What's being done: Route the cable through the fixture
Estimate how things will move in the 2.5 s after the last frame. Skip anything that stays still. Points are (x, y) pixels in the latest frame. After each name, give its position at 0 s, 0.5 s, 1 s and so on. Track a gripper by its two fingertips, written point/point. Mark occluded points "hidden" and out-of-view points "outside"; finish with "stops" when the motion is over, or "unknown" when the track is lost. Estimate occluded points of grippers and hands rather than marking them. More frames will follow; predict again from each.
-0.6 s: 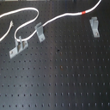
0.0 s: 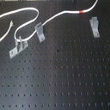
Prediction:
white cable with red band: (43, 25) (43, 24) (44, 22) (45, 20) (44, 20) (44, 19)
robot gripper: outside outside outside (96, 3)/(96, 1) (92, 9)/(92, 7) (88, 16)/(87, 14)

